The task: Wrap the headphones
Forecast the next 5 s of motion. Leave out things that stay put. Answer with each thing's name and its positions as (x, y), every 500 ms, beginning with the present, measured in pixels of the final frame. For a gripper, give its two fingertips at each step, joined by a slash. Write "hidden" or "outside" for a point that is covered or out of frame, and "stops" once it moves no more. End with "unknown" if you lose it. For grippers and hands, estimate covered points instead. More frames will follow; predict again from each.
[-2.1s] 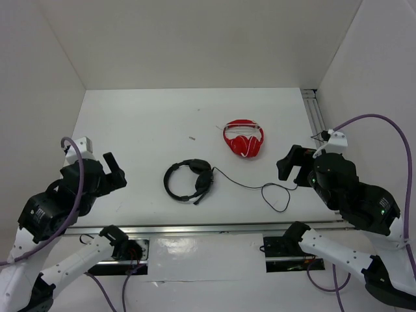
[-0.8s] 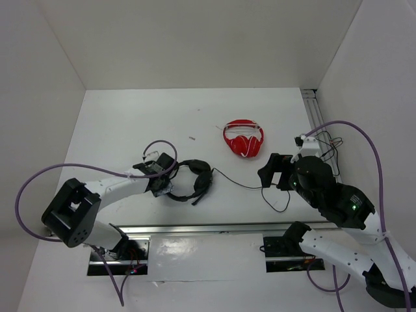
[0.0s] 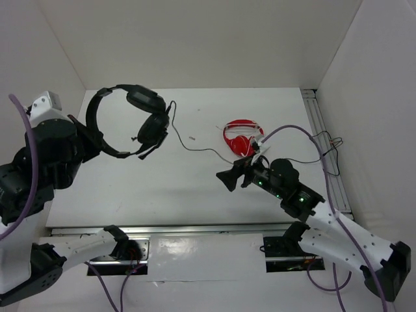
black headphones: (129, 121) (132, 126) (133, 129) (137, 136) (147, 144) (154, 145) (152, 143) (147, 140) (147, 140) (147, 138) (157, 149)
thin black headphone cable: (257, 155) (261, 155) (261, 155) (261, 155) (264, 155) (265, 156) (262, 162) (259, 166) (255, 166) stops
robot's left gripper: (102, 132)/(102, 132) (99, 134)/(99, 134) (102, 134)/(102, 134) (103, 137)/(103, 137) (112, 146)/(112, 146) (139, 160)/(139, 160) (139, 163)/(139, 163) (131, 160)/(131, 160) (131, 160)/(131, 160) (128, 157)/(128, 157) (124, 165)/(124, 165)
robot's right gripper: (217, 173)/(233, 162) (196, 169)/(209, 155) (180, 170)/(190, 157) (179, 162)/(179, 162) (212, 157)/(212, 157) (204, 163)/(204, 163) (178, 184)/(178, 184) (164, 197)/(164, 197) (153, 196)/(153, 196) (151, 198)/(151, 198) (152, 192)/(152, 192)

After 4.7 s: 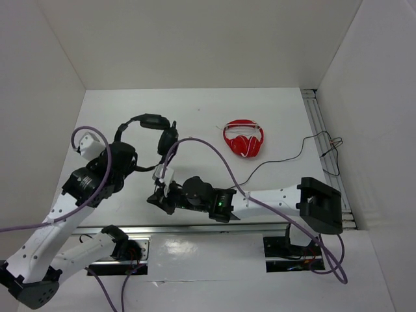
black headphones: (147, 142) (164, 153) (171, 168) (180, 181) (185, 192) (180, 196) (178, 190) (179, 181) (178, 178) (177, 173) (174, 167)
robot's left gripper: (127, 159)/(127, 159) (131, 158)/(131, 158) (143, 168)/(143, 168) (156, 176)/(156, 176) (164, 183)/(164, 183) (155, 184)/(155, 184) (151, 181)/(151, 181) (151, 173)/(151, 173) (149, 169)/(149, 169) (147, 167)/(147, 167) (145, 163)/(145, 163)
robot's right gripper: (147, 200)/(147, 200) (155, 184)/(155, 184) (176, 185)/(176, 185) (188, 172)/(190, 169) (193, 154)/(195, 151) (207, 146)/(210, 144) (198, 156)/(208, 144) (194, 173)/(201, 162) (205, 164)/(215, 156) (206, 167)/(214, 155) (206, 170)/(213, 163)

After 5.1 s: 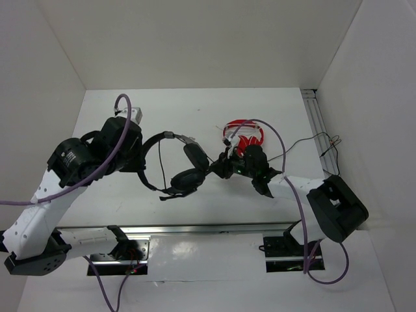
black headphones: (174, 165) (163, 147) (165, 136) (150, 133) (138, 124) (127, 122) (125, 121) (127, 125) (146, 140) (173, 157) (186, 169)
thin black headphone cable: (250, 160) (243, 155) (245, 168) (234, 172) (196, 198) (195, 193) (197, 192) (199, 189) (213, 190) (231, 191) (234, 185)
robot's left gripper: (144, 161)/(144, 161) (129, 146)/(129, 146) (137, 142)/(137, 142) (125, 145)/(125, 145) (113, 138)/(113, 138) (109, 140)/(109, 140) (114, 143)/(114, 143) (112, 146)/(112, 146) (125, 148)/(125, 148) (143, 152)/(143, 152) (160, 160)/(160, 160)
robot's right gripper: (208, 167)/(210, 165) (200, 172)/(200, 172) (177, 194)/(177, 194) (156, 212)/(157, 210) (156, 235)/(156, 235) (171, 205)/(171, 205) (186, 216)/(186, 216) (188, 205)/(188, 205) (177, 189)/(177, 189) (190, 149)/(190, 149) (205, 133)/(205, 133)

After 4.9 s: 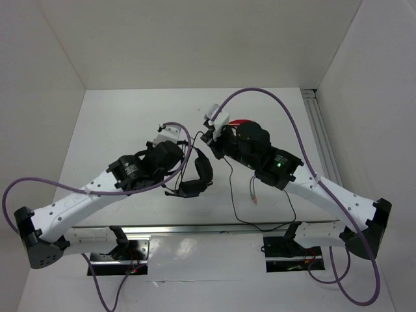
black headphones: (186, 169) (184, 172) (176, 156) (156, 130) (138, 101) (133, 105) (151, 136) (178, 165) (188, 174) (183, 157) (172, 121)
thin black headphone cable: (234, 186) (234, 182) (224, 180) (204, 167) (189, 162) (179, 174) (191, 176) (208, 170) (211, 168) (206, 161) (187, 140)
robot's left gripper: (158, 158)/(158, 158) (153, 159)/(153, 159) (140, 151)/(140, 151) (125, 133)/(125, 133) (115, 99)/(115, 99) (106, 113)/(106, 113) (126, 139)/(126, 139) (154, 159)/(154, 159) (167, 161)/(167, 161) (155, 153)/(155, 153) (141, 124)/(141, 124)
robot's right gripper: (202, 136)/(202, 136) (210, 131)/(210, 131) (175, 145)/(175, 144) (174, 175)/(175, 173) (181, 201)/(181, 201) (158, 221)/(158, 221) (160, 175)/(160, 175) (198, 121)/(198, 121) (216, 125)/(216, 125) (206, 124)/(206, 124) (175, 172)/(176, 171)

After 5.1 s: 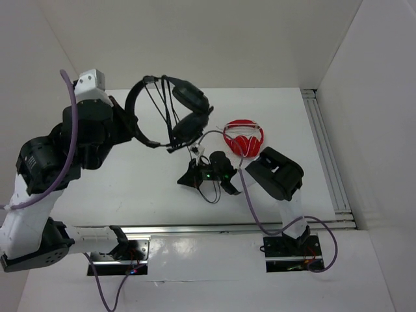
black headphones: (168, 113) (147, 92) (139, 123) (166, 158) (183, 172) (179, 158) (174, 150) (170, 144) (167, 142) (164, 140) (160, 136)
thin black headphone cable: (181, 135) (172, 149) (154, 171) (177, 166) (194, 160) (185, 154) (179, 150) (174, 146) (169, 142) (165, 140) (161, 138)
robot's left gripper: (136, 117)/(136, 117) (117, 101)/(117, 101) (112, 130)/(112, 130) (148, 153)/(148, 153) (158, 164)/(158, 164) (146, 149)/(146, 149) (139, 144)/(139, 144) (135, 141)/(135, 141) (134, 142)/(134, 142) (131, 141)/(131, 141) (128, 138)/(128, 138)
robot's right gripper: (177, 181)/(177, 181) (175, 202)/(175, 202) (153, 209)/(153, 209) (182, 132)/(182, 132) (214, 118)/(214, 118) (188, 144)/(188, 144) (175, 168)/(175, 168) (178, 174)/(179, 173) (176, 174)/(177, 173) (175, 177)/(176, 175) (175, 177)/(175, 176)

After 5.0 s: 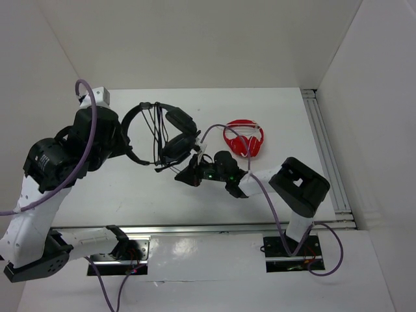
black headphones: (160, 136) (150, 116) (145, 139) (168, 163) (182, 174) (189, 176) (188, 174) (182, 176) (176, 178) (177, 167) (180, 156)
thin black headphone cable: (161, 138) (153, 133) (143, 152) (162, 164) (180, 172) (186, 176) (187, 171) (180, 171) (174, 171) (174, 162) (177, 151)
robot's left gripper: (127, 138)/(127, 138) (120, 121)/(120, 121) (117, 145)/(117, 145) (145, 163)/(145, 163) (157, 167)/(157, 167) (158, 169)/(158, 169) (160, 168)/(160, 168) (152, 172)/(152, 172) (149, 172)/(149, 172) (152, 166)/(152, 166) (155, 150)/(155, 150)
robot's right gripper: (175, 177)/(175, 176) (168, 190)/(169, 189) (147, 195)/(148, 194) (167, 167)/(168, 165) (187, 154)/(188, 153) (190, 153)/(191, 152) (199, 150)/(201, 145) (206, 145)/(212, 136) (209, 134)/(226, 122) (225, 119)/(247, 114) (225, 131)/(246, 126)

